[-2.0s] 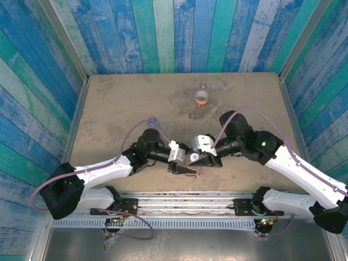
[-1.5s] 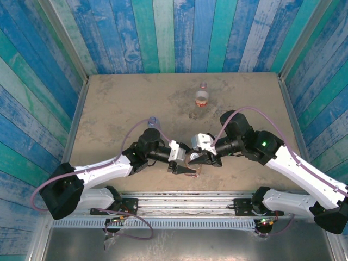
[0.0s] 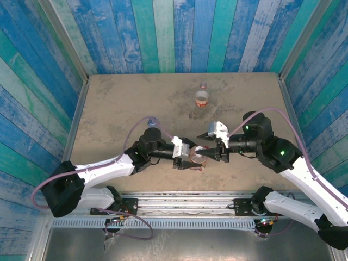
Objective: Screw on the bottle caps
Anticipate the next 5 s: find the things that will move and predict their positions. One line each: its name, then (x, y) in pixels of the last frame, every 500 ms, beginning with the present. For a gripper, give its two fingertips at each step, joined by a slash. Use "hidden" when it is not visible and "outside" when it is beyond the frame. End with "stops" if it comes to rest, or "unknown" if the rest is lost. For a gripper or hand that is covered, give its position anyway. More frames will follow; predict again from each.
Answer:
amber tea bottle: (198, 158) (198, 159) (197, 144) (196, 136) (199, 144) (201, 154) (200, 152) (199, 144) (197, 135) (215, 116) (225, 101)
white tea bottle cap: (200, 151) (200, 152) (199, 134) (200, 125) (201, 135) (202, 146) (202, 143) (202, 134) (202, 125) hidden hidden
robot's left gripper: (203, 150)/(202, 165) (204, 152)/(201, 167) (201, 139)/(203, 154) (197, 122)/(205, 133) (203, 133)/(206, 147) (206, 148)/(205, 162) (206, 149)/(204, 164) (203, 133)/(207, 146) (197, 125)/(205, 138) (187, 124)/(198, 142) (171, 125)/(186, 141)
robot's right gripper: (196, 151)/(198, 139) (195, 157)/(195, 147) (193, 143)/(195, 137) (194, 122)/(200, 118) (202, 134)/(209, 120) (199, 150)/(199, 140) (199, 153)/(199, 144) (199, 134)/(202, 129) (199, 127)/(203, 123) (225, 106)/(230, 104) (227, 85)/(232, 84)

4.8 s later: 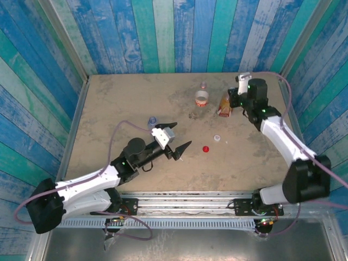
amber tea bottle: (226, 104) (223, 96) stops
clear bluish bottle: (155, 129) (155, 129) (155, 129) (155, 129) (155, 129) (156, 129) (162, 132) (170, 140) (177, 147) stops
robot's left gripper: (177, 124)/(190, 142) (166, 125)/(181, 141) (154, 129)/(170, 140) (142, 130)/(159, 136) (145, 125)/(162, 131) (152, 123)/(163, 127) (163, 124)/(171, 130) (179, 140)/(184, 149) (182, 141)/(186, 152) stops
robot's right gripper: (229, 91)/(234, 90) (225, 83)/(230, 82) (222, 84)/(237, 81) (225, 79)/(244, 75) (224, 90)/(243, 85) (227, 97)/(246, 93) (232, 110)/(249, 107) (219, 136)/(235, 133) (214, 139)/(224, 137) (214, 138)/(222, 137) (215, 137)/(220, 136)

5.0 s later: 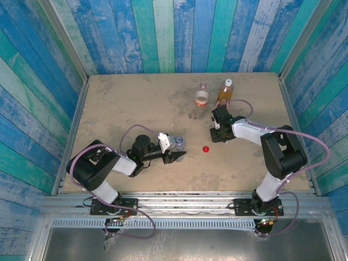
robot's right gripper: (215, 137)/(220, 136) (213, 136)/(219, 135) (195, 130)/(201, 127) (178, 136)/(183, 132) (174, 141)/(179, 136) (174, 142)/(178, 137) (173, 143)/(177, 138) (172, 144)/(177, 139) (173, 146)/(177, 140) (174, 145)/(178, 140) (175, 147)/(180, 138)

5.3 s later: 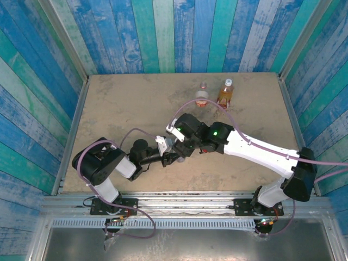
clear bluish bottle: (180, 150) (180, 150) (180, 150) (180, 150) (181, 150) (181, 150) (182, 149) (183, 149) (182, 149) (181, 147) (180, 142)
white cap with red print: hidden (179, 142) (180, 142) (180, 141) (180, 141) (181, 140) (184, 142) (187, 143) (185, 144) (184, 142) (183, 138)
robot's left gripper: (181, 146)/(184, 153) (181, 146)/(184, 153) (181, 146)/(184, 153) (182, 145)/(185, 153) (182, 145)/(185, 153) (182, 145)/(185, 153) (183, 145)/(185, 153) (187, 145)/(187, 154) (186, 146)/(186, 156) (185, 146)/(185, 155) (179, 130)/(183, 138)
robot's right gripper: (174, 148)/(183, 135) (180, 136)/(185, 132) (177, 139)/(180, 137) (183, 146)/(185, 144) (178, 137)/(181, 136) (184, 145)/(186, 144) (188, 152)/(194, 140) (192, 151)/(189, 137) (186, 151)/(183, 140) (185, 148)/(183, 142) (179, 131)/(183, 126)

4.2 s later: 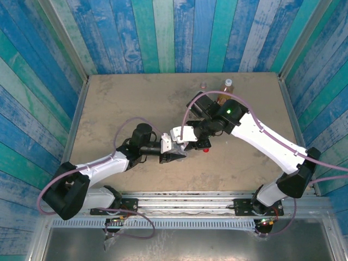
clear bluish bottle: (181, 149) (181, 145) (180, 140) (180, 139) (180, 147) (180, 148) (180, 146) (179, 138) (181, 135) (183, 134) (180, 134)
white cap with red print: (184, 144) (184, 140) (183, 137) (183, 136) (183, 146) (183, 146) (183, 144) (182, 134) hidden hidden hidden
robot's left gripper: (185, 147)/(185, 156) (183, 138)/(186, 146) (177, 129)/(181, 138) (181, 137)/(184, 147) (185, 145)/(185, 155) (185, 147)/(185, 156) (185, 147)/(185, 156) (182, 137)/(184, 146) (176, 128)/(180, 136) (172, 125)/(182, 142) (164, 126)/(177, 142)
robot's right gripper: (185, 149)/(182, 142) (182, 140)/(182, 133) (179, 130)/(185, 127) (188, 151)/(190, 137) (186, 152)/(183, 141) (185, 151)/(183, 141) (185, 149)/(183, 141) (183, 140)/(183, 134) (179, 126)/(184, 123) (184, 128)/(188, 124) (181, 125)/(185, 122)

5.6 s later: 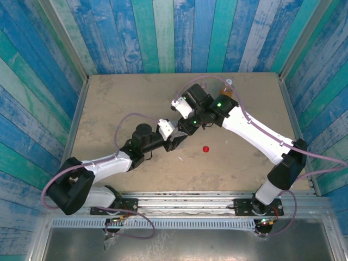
clear bluish bottle: (178, 134) (177, 131) (158, 119) (148, 120) stops
white cap with red print: hidden (178, 121) (158, 109) (147, 110) (148, 112) stops
clear bottle with red label: (202, 98) hidden (202, 98) (202, 98) (202, 98) (202, 98) (202, 98) (202, 98) (200, 101) (195, 125) (191, 131)
robot's left gripper: (180, 125)/(186, 136) (179, 123)/(184, 131) (156, 112)/(165, 115) (144, 114)/(154, 114) (141, 116)/(155, 116) (138, 114)/(156, 115) (139, 110)/(159, 113) (148, 115)/(167, 121) (154, 114)/(172, 123) (170, 117)/(185, 131) (180, 125)/(192, 141)
robot's right gripper: (179, 129)/(182, 125) (180, 127)/(191, 117) (180, 127)/(192, 113) (179, 127)/(190, 114) (178, 127)/(190, 114) (183, 120)/(197, 108) (198, 98)/(215, 92) (195, 87)/(204, 83) (196, 87)/(200, 85) (188, 110)/(192, 106) (186, 123)/(190, 120)

